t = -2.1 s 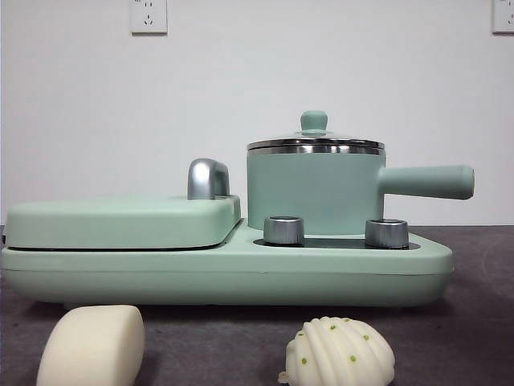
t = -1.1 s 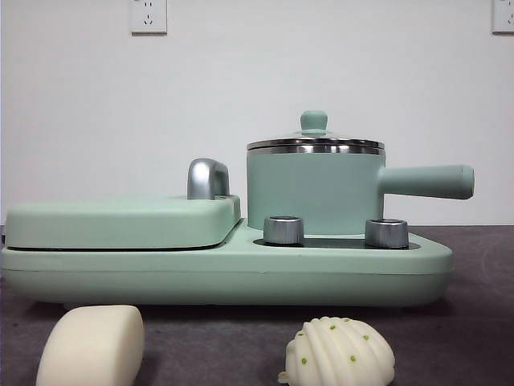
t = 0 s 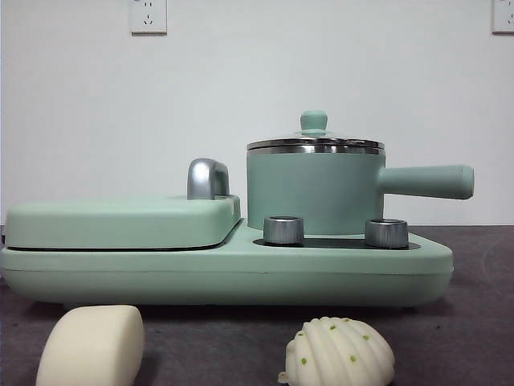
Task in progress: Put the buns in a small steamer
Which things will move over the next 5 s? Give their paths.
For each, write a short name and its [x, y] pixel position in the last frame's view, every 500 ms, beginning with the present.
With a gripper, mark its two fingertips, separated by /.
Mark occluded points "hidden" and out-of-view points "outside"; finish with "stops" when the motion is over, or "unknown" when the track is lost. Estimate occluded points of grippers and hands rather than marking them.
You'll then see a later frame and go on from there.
left gripper: outside outside [30, 32]/[36, 22] [53, 29]/[63, 12] [82, 32]/[96, 12] [166, 47]/[185, 31] [242, 74]/[266, 63] [291, 104]/[316, 96] [307, 123]/[330, 117] [309, 127]/[331, 122] [311, 126]/[329, 123]
right gripper: outside outside [440, 7]/[448, 16] [426, 11]/[441, 26] [425, 10]/[444, 29] [425, 11]/[445, 30] [426, 13]/[446, 31] stops

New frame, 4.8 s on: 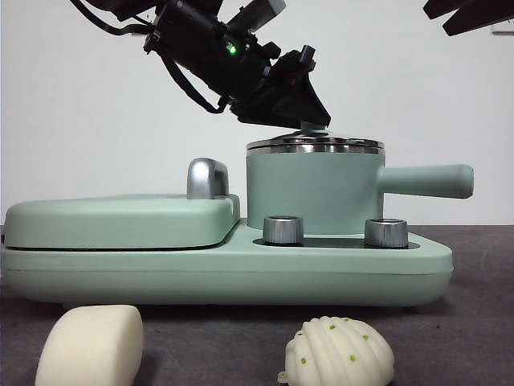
glass lid with green knob: [316, 136] [316, 136] [310, 117] [259, 76] [167, 52] [93, 41] [70, 39] stops
plain white steamed bun: [92, 351] [92, 351] [92, 351] [92, 351] [92, 351] [92, 351] [92, 351] [92, 351] [92, 351] [97, 330] [141, 211]
left gripper: [311, 126]/[328, 123] [312, 126]/[329, 123] [307, 101]/[323, 97] [256, 55]/[272, 47] [168, 25]/[183, 17] [97, 9]/[112, 2] [74, 8]/[89, 1] stops
right gripper: [426, 14]/[447, 31] [428, 17]/[448, 33] [429, 18]/[449, 34] [429, 18]/[449, 34] [402, 18]/[419, 38] [320, 40]/[338, 63] [183, 151]/[220, 154] [96, 311]/[152, 290] [64, 374]/[124, 347] [64, 361]/[124, 346] [116, 222]/[189, 219]

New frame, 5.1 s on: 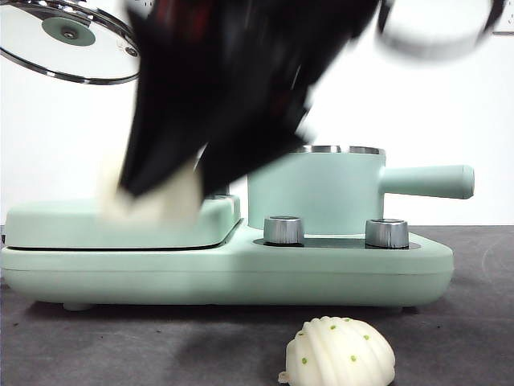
plain white steamed bun: [150, 187] [303, 28] [314, 83] [306, 147] hidden hidden hidden hidden hidden hidden hidden
ridged bun with green flecks: [339, 356] [339, 356] [339, 356] [339, 356] [339, 356] [339, 356] [339, 356] [339, 356] [339, 356] [339, 356] [346, 239]
right gripper: [126, 194]/[202, 193] [283, 6]/[341, 40] [298, 84]/[340, 94] [284, 154]/[317, 154] [284, 187]/[321, 187] [278, 121]/[323, 131] [263, 76]/[315, 95] [279, 149]/[329, 161] [282, 256]/[326, 249] [307, 362]/[343, 345] [320, 262]/[362, 237]

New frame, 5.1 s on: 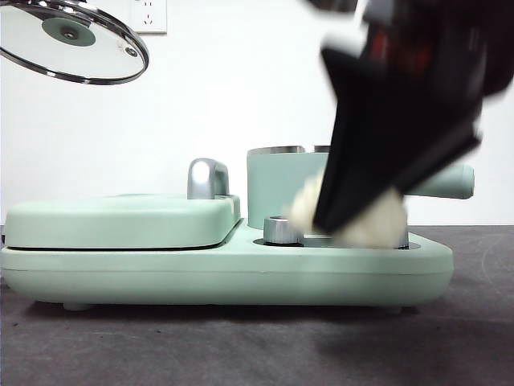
glass lid with green knob: [66, 39] [66, 39] [66, 39] [66, 39] [66, 39] [66, 39] [65, 39] [75, 40] [157, 48] [284, 87] [313, 104]
ridged bun with green flecks: [348, 208] [354, 33] [351, 50] [337, 144] hidden hidden hidden hidden hidden hidden hidden
left gripper: [71, 7]/[85, 1] [71, 7]/[85, 1] [71, 7]/[85, 1] [71, 7]/[85, 1] [71, 7]/[85, 1] [71, 7]/[85, 1] [70, 8]/[85, 1] [80, 9]/[95, 2] [161, 23]/[177, 17] [278, 66]/[295, 58] [306, 89]/[324, 81]
right gripper: [321, 229]/[365, 203] [321, 30]/[393, 34] [327, 48]/[374, 47] [314, 147]/[348, 139] [314, 183]/[345, 178] [307, 115]/[346, 121] [359, 14]/[400, 29] [458, 0]/[487, 16] outside outside outside

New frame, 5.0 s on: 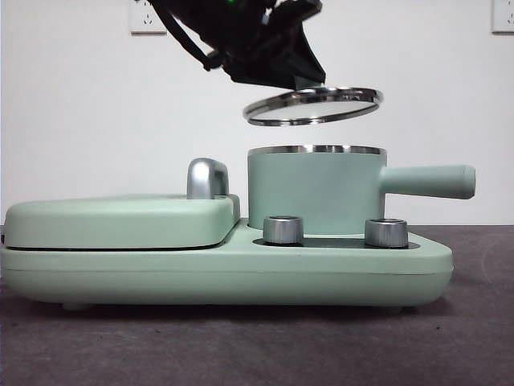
glass lid with green knob: [312, 103] [316, 131] [316, 134] stops
left gripper: [306, 88]/[324, 80] [310, 120]/[328, 114] [311, 123]/[328, 119] [312, 127]/[329, 123] [313, 127]/[331, 124] [309, 128]/[335, 124] [282, 108]/[321, 98] [229, 49]/[271, 22] [133, 20]/[177, 0] [17, 39]/[64, 7] [7, 30]/[37, 8]
right gripper: outside outside outside outside outside outside outside outside outside [393, 9]/[437, 38] [384, 23]/[420, 45]

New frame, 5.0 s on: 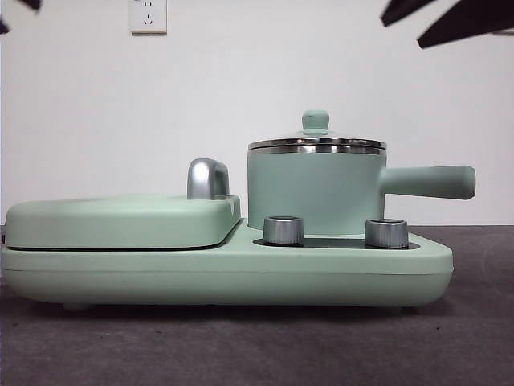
left gripper: [6, 31]/[38, 8] [14, 25]/[26, 16] [8, 19]/[13, 13] outside outside outside outside outside outside outside outside
right gripper: [384, 23]/[420, 45] [396, 28]/[408, 37] [399, 30]/[406, 35] [399, 30]/[406, 35] [399, 30]/[406, 35] [398, 28]/[405, 33] [427, 22]/[433, 28] [475, 13]/[480, 18] outside outside outside

